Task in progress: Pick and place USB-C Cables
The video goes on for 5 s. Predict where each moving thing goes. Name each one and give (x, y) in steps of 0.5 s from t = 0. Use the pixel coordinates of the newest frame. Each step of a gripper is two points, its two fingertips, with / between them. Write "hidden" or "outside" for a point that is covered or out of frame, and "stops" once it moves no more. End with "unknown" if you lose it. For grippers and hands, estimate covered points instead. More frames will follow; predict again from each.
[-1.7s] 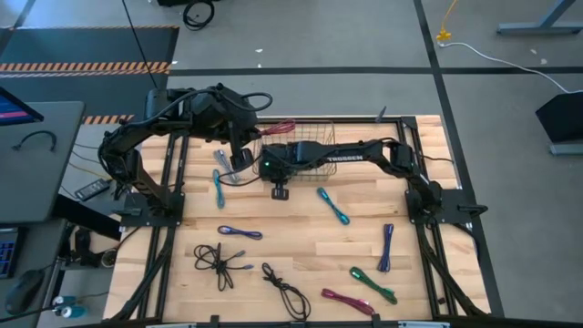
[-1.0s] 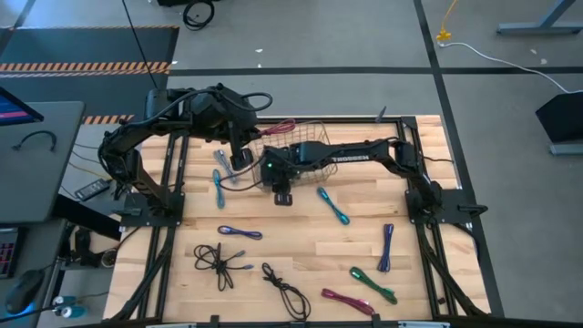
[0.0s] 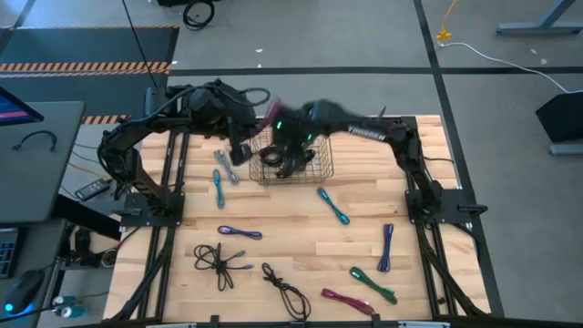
maroon cable bundle: (267, 118) (275, 121) (283, 124) (307, 138) (306, 153) (295, 160) (301, 160) (299, 162) (299, 162) (299, 165) (300, 169)
robot's left gripper: (258, 132)/(259, 135) (259, 134)/(260, 136) (270, 130)/(271, 132) (297, 142)/(297, 144) (298, 153)/(298, 155) (284, 162)/(285, 163) (297, 163)/(298, 165) (293, 165)/(294, 167) (295, 165)/(295, 167) (293, 168)/(294, 169) (293, 171)/(294, 172)
robot's right gripper: (289, 151)/(290, 143) (350, 83)/(356, 76) (390, 55)/(398, 49) (393, 57)/(398, 51) (400, 57)/(405, 51) stops

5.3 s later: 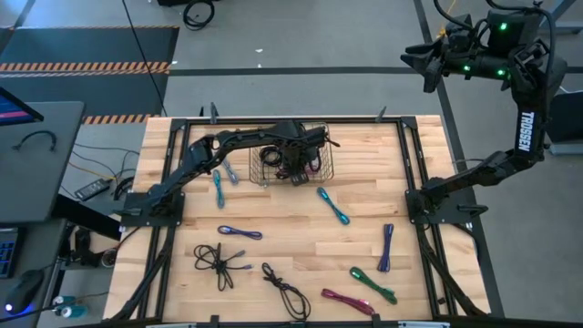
robot's left gripper: (293, 169)/(295, 175) (295, 164)/(298, 173) (295, 158)/(298, 167) (280, 161)/(282, 171) (257, 174)/(257, 186) (256, 178)/(254, 191) (256, 178)/(254, 190) (256, 178)/(255, 190) (257, 177)/(256, 190) (258, 174)/(257, 187) (260, 174)/(260, 186)
robot's right gripper: (400, 58)/(404, 51) (400, 58)/(404, 51) (399, 58)/(403, 51) (386, 69)/(390, 63) (382, 117)/(382, 114) (367, 182)/(370, 177) (345, 213)/(349, 208) (342, 221)/(346, 216) (335, 227)/(340, 218) (333, 220)/(338, 212) (336, 222)/(341, 213)

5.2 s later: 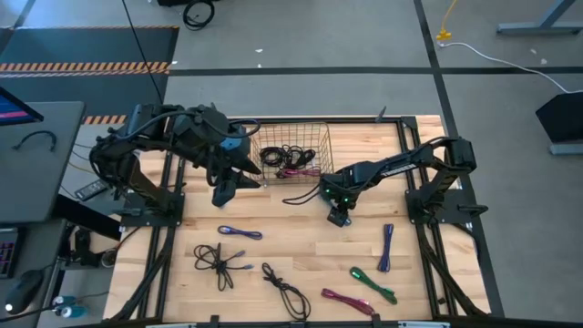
teal cable bundle: (334, 208) (333, 208) (311, 198) (307, 152) (310, 111) (303, 102) (297, 120) (292, 144) (293, 163) (294, 165) (299, 168)
robot's right gripper: (336, 220)/(341, 212) (339, 216)/(339, 215) (316, 210)/(316, 209) (317, 158)/(317, 157) (314, 122)/(314, 120) (308, 109)/(308, 109) (293, 129)/(293, 128) (300, 155)/(300, 154) (304, 166)/(304, 165) (302, 167)/(302, 163) (302, 161)/(303, 154)

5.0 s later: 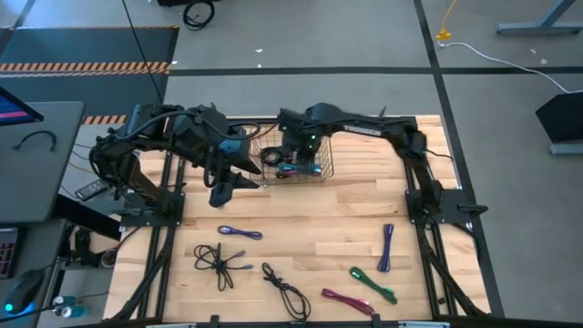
teal cable bundle: (219, 189) (219, 189) (219, 189) (219, 189) (219, 189) (219, 189) (219, 189) (219, 188) (221, 188) (220, 188) (220, 171)
robot's left gripper: (260, 174)/(258, 187) (255, 138)/(262, 149) (235, 136)/(241, 139) (206, 178)/(207, 178) (209, 194)/(217, 194) (211, 195)/(223, 192) (211, 187)/(223, 184) (212, 188)/(224, 185) (216, 193)/(226, 191) (219, 194)/(220, 193) (215, 178)/(216, 178)
robot's right gripper: (302, 161)/(303, 154) (346, 88)/(350, 80) (393, 61)/(400, 53) (384, 68)/(390, 59) (366, 73)/(371, 65) (363, 73)/(368, 65) (359, 80)/(362, 72) stops

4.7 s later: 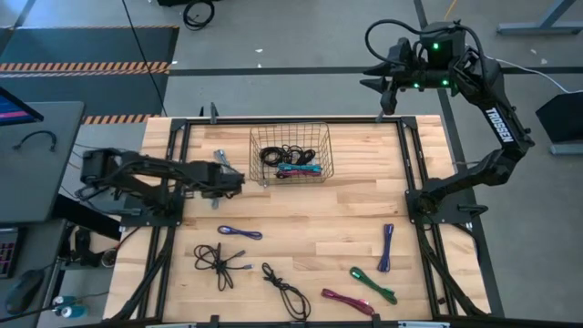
teal cable bundle: (216, 190) (222, 159) (239, 114) (282, 133) (297, 147) (296, 157) (299, 161) stops
robot's left gripper: (214, 192)/(215, 192) (223, 161)/(224, 162) (239, 117)/(240, 118) (288, 129)/(288, 130) (289, 149)/(289, 150) (290, 157)/(290, 158) (296, 159)/(296, 160) (295, 162)/(295, 163) (300, 149)/(301, 157) (268, 135)/(275, 143) (253, 116)/(262, 123)

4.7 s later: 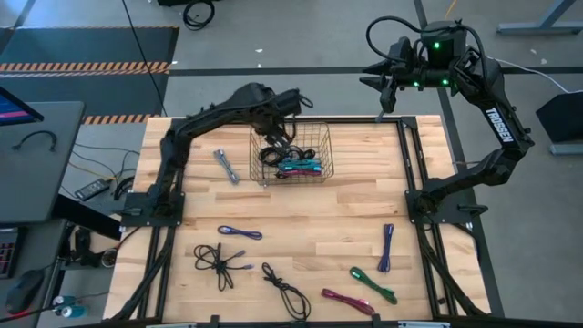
dark blue cable bundle: (240, 232) (240, 232) (240, 232) (240, 232) (240, 232) (240, 232) (241, 230) (250, 218) (271, 194) (288, 136) (299, 149)
robot's left gripper: (263, 129)/(271, 136) (248, 125)/(257, 132) (243, 187)/(247, 197) (236, 224)/(238, 234) (243, 231)/(244, 241) (236, 227)/(235, 237) (243, 224)/(241, 233) (249, 232)/(249, 232) (279, 201)/(279, 202) (288, 137)/(288, 138) (298, 151)/(298, 152)
robot's right gripper: (359, 80)/(362, 72) (359, 80)/(362, 71) (359, 80)/(362, 71) (359, 80)/(362, 72) (359, 80)/(362, 72) (348, 82)/(351, 75) (346, 81)/(349, 74) (351, 78)/(355, 71) (356, 79)/(359, 71) (363, 74)/(366, 66) (396, 72)/(397, 62)

